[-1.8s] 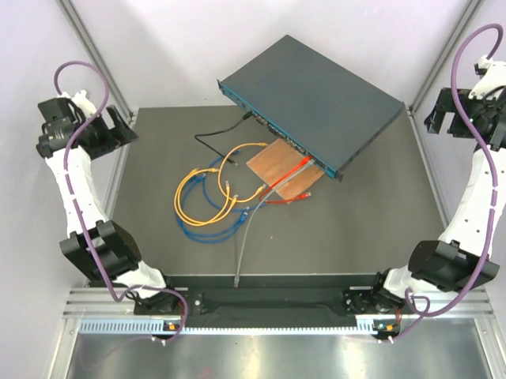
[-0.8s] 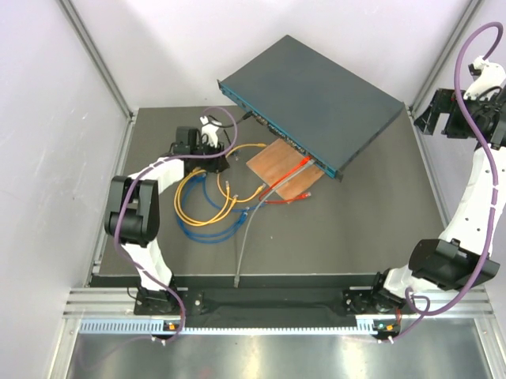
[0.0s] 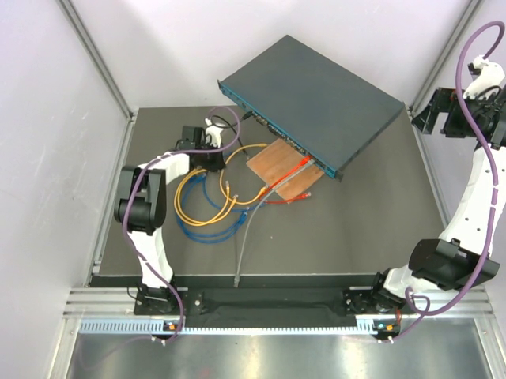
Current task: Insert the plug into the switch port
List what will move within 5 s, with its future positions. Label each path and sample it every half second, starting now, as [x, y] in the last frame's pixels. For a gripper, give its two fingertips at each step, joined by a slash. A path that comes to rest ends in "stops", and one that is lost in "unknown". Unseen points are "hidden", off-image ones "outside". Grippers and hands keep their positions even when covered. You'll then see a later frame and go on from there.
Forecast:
short yellow ethernet cable: [239, 174] [223, 169] [210, 175] [198, 181] [198, 182] [199, 181] [202, 172] [225, 183] [226, 187] stops
robot's left gripper: [225, 167]/[225, 167] [207, 158]/[207, 158] [183, 169]/[183, 169] [175, 177]/[175, 177] [174, 178]/[174, 178] [178, 179]/[178, 179] [179, 182]/[188, 188] [179, 174]/[194, 182] [203, 173]/[209, 181] [207, 169]/[211, 176] [210, 170]/[214, 176]
robot's right gripper: [414, 121]/[443, 122] [373, 108]/[398, 101] [301, 116]/[316, 100] [219, 153]/[226, 137] [195, 156]/[203, 149] [186, 157]/[194, 153] [185, 154]/[185, 154] [211, 179]/[211, 179] [214, 194]/[214, 194] [212, 194]/[212, 194] [208, 195]/[208, 195]

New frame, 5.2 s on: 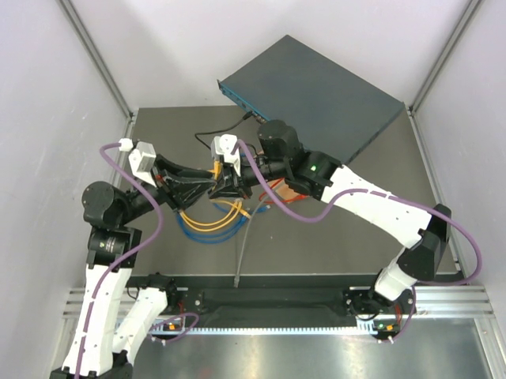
short yellow ethernet cable: [225, 189] [224, 188] [221, 186] [219, 183] [218, 190] [217, 193] [216, 196] [215, 196] [215, 195] [214, 189] [221, 194]
robot's left gripper: [212, 172]/[216, 178] [214, 170]/[217, 174] [212, 165]/[212, 165] [213, 172]/[213, 172] [213, 181]/[213, 181] [211, 182]/[211, 182] [207, 179]/[212, 187] [206, 172]/[212, 180] [207, 174]/[212, 181] [212, 176]/[212, 176] [223, 172]/[223, 172]
robot's right gripper: [208, 195]/[208, 195] [205, 193]/[205, 193] [206, 204]/[206, 178] [235, 151]/[245, 134] [219, 164]/[225, 154] [218, 167]/[218, 167] [219, 168]/[219, 168] [217, 167]/[217, 167] [217, 166]/[217, 166] [216, 163]/[222, 165] [259, 121]/[271, 116]

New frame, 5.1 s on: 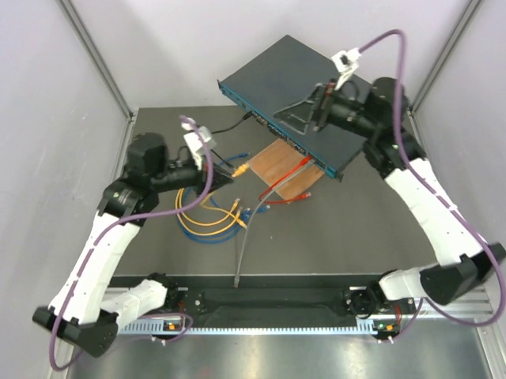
short yellow ethernet cable: [224, 196] [253, 206] [262, 205] [265, 201] [269, 198] [270, 197] stops
robot's left gripper: [233, 178]/[233, 178] [277, 198]/[277, 198] [294, 195]/[294, 195] [295, 186]/[295, 186] [301, 181]/[301, 181] [304, 178]/[304, 178] [303, 176]/[303, 176] [307, 175]/[307, 175] [307, 171]/[314, 179] [242, 160]/[258, 175] [173, 178]/[183, 177]
robot's right gripper: [275, 113]/[288, 106] [355, 110]/[376, 112] [367, 139]/[381, 152] [358, 138]/[367, 152] [349, 141]/[355, 151] [349, 142]/[353, 149] [349, 142]/[353, 150] [349, 141]/[353, 149] [349, 141]/[353, 149] [349, 141]/[353, 149] [350, 136]/[364, 145]

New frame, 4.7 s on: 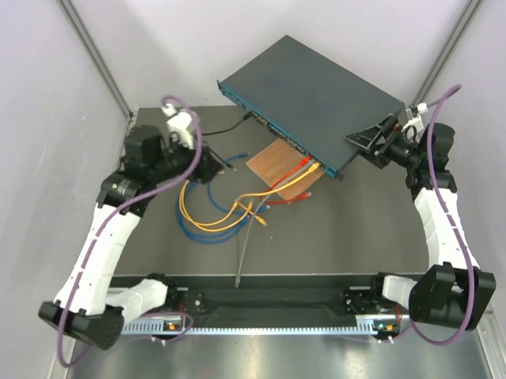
robot's left gripper: [209, 159]/[224, 166] [177, 185]/[182, 184] [173, 197]/[175, 197] [172, 206]/[176, 206] [174, 202]/[175, 202] [173, 203]/[176, 204] [176, 205]/[179, 205] [178, 190]/[184, 190] [184, 195]/[190, 195] [182, 194]/[188, 194] [186, 196]/[187, 196]
robot's right gripper: [347, 137]/[356, 148] [353, 136]/[369, 145] [361, 133]/[379, 140] stops

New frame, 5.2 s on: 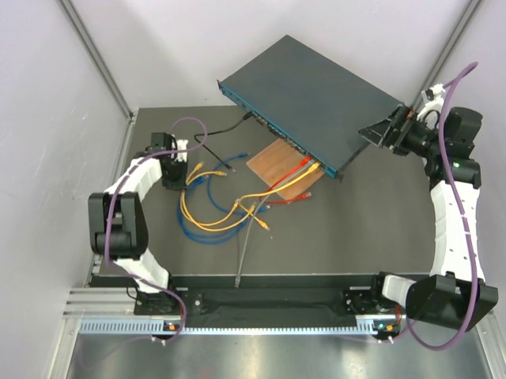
long yellow ethernet cable: [213, 200] [216, 186] [223, 183] [230, 186] [231, 188] [231, 188] [231, 189] [230, 195] [233, 200] [245, 209] [257, 218]
robot's left gripper: [186, 191]/[186, 191] [186, 161]/[186, 161] [203, 163]/[203, 163] [214, 163]/[214, 163] [216, 163]/[216, 163] [217, 161]/[217, 161] [219, 151]/[227, 163] [241, 156]/[244, 165] [243, 159]/[245, 164] [241, 163]/[241, 163] [272, 190]/[272, 190]
robot's right gripper: [361, 131]/[377, 136] [351, 117]/[363, 115] [288, 129]/[294, 117] [256, 141]/[260, 134] [253, 141]/[254, 139] [253, 142]/[254, 140] [253, 146]/[253, 146] [251, 150]/[251, 150] [252, 152]/[252, 152] [252, 153]/[252, 153] [291, 116]/[300, 115]

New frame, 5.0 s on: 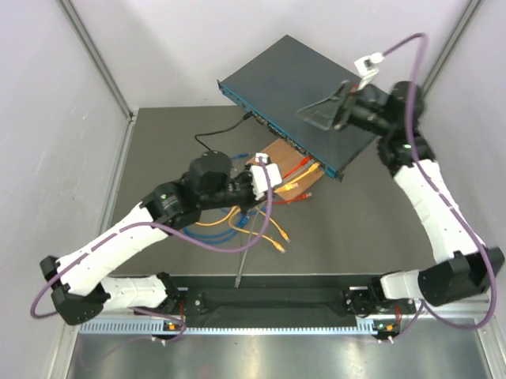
long yellow ethernet cable: [258, 219] [274, 220] [279, 220] [282, 216] [285, 210] [286, 207] [287, 206] stops
robot's left gripper: [275, 193]/[275, 193] [296, 200]/[296, 200] [300, 201]/[300, 201] [303, 192]/[303, 192] [308, 182]/[308, 182] [306, 182]/[306, 182] [307, 184]/[307, 184] [311, 181]/[311, 181] [311, 181]/[311, 181] [312, 181]/[312, 181] [293, 178]/[307, 187]
robot's right gripper: [298, 112]/[307, 111] [372, 122]/[388, 129] [364, 138]/[370, 153] [351, 137]/[352, 145] stops

